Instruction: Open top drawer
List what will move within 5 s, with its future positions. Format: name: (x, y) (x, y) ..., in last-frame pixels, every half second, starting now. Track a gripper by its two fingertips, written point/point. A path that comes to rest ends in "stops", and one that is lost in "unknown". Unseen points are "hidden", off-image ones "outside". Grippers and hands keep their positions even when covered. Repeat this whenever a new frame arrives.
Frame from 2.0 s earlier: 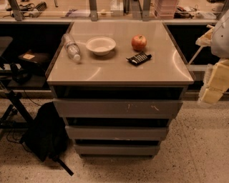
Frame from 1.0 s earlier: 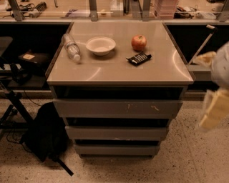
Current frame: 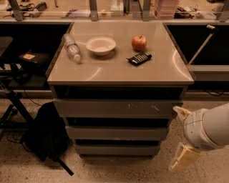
robot gripper: (174, 108)/(171, 169) (167, 98)/(161, 157) (159, 89)/(151, 144) (152, 85)/(142, 136) (143, 89)/(136, 139) (141, 91)/(134, 139) (141, 91)/(133, 137) (150, 92)/(139, 132) (146, 91)/(136, 130) (142, 92)/(133, 129) (141, 94)/(133, 125)

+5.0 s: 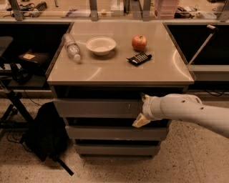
gray drawer: (118, 100) (118, 101) (118, 102) (118, 102) (118, 103) (118, 105) (118, 108) stops
robot gripper: (141, 94)/(133, 125) (140, 96)/(135, 115) (140, 99)/(135, 113) (138, 101)/(136, 111) (139, 103)/(137, 111) (143, 108)/(142, 114) (153, 118)/(152, 121) (152, 118)/(152, 121) (156, 109)/(148, 132) (161, 98)/(151, 141) (156, 89)/(152, 138)

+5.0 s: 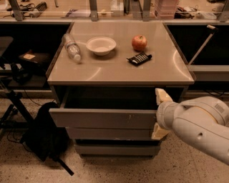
gray drawer: (118, 108) (118, 108) (118, 108) (118, 108) (118, 108) (118, 108) (118, 108) (118, 109) (117, 111) stops
robot gripper: (156, 89)/(152, 138) (148, 91)/(150, 137) (148, 92)/(150, 138) (151, 95)/(150, 136) (149, 98)/(148, 133) (148, 105)/(147, 125) (147, 108)/(147, 122) (149, 110)/(149, 124) (153, 114)/(153, 127) (154, 116)/(154, 129) (155, 117)/(155, 130)

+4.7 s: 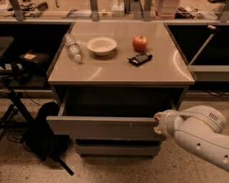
gray drawer: (117, 112) (117, 113) (117, 114) (117, 114) (117, 115) (117, 115) (117, 116) (117, 116) stops
robot gripper: (155, 116)/(155, 129) (155, 117)/(155, 130) (155, 118)/(155, 131) (155, 120)/(155, 133) (155, 121)/(155, 134) (156, 121)/(156, 134) (156, 122)/(156, 135) (156, 123)/(156, 136) (157, 124)/(156, 137) stops

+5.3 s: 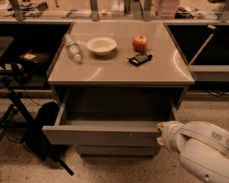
robot gripper: (157, 126)/(157, 139) (158, 127)/(157, 140) (158, 128)/(158, 141) (158, 129)/(158, 142) (159, 129)/(158, 143) (159, 130)/(159, 144) (159, 131)/(159, 145) (159, 131)/(159, 145) (159, 132)/(159, 146) (160, 131)/(159, 146) (161, 127)/(160, 147)

